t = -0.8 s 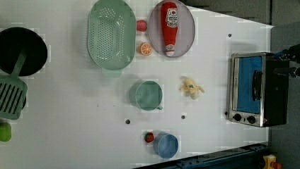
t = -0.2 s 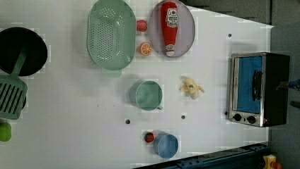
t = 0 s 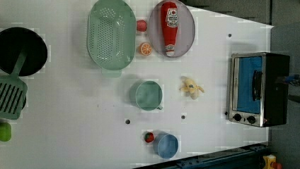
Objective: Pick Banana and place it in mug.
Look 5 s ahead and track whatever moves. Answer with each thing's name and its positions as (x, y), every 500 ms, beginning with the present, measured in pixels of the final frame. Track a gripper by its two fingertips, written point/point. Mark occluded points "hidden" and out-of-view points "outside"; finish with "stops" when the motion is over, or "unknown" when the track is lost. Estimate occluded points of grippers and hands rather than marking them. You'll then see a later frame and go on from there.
yellow peeled toy banana: (191, 88) (191, 88) (191, 88) (191, 89) (188, 92) (216, 83) (248, 78) (252, 82) (207, 92) (175, 97) (156, 96)
black robot gripper: (277, 80)/(287, 97) (226, 80)/(242, 86) (208, 85)/(219, 89) (191, 90)/(195, 91) (185, 95)/(190, 96) (213, 85)/(219, 87) (244, 79)/(250, 81) (248, 84)/(254, 86) (204, 94)/(210, 96) (172, 98)/(178, 100) (153, 97)/(159, 99)

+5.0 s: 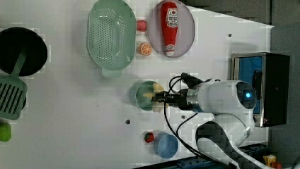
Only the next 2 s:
yellow peeled toy banana: (156, 97) (151, 95) (147, 93) stops
black robot gripper: (152, 98)/(157, 99) (165, 91)/(177, 97) (193, 82)/(210, 94) (248, 70)/(263, 89) outside

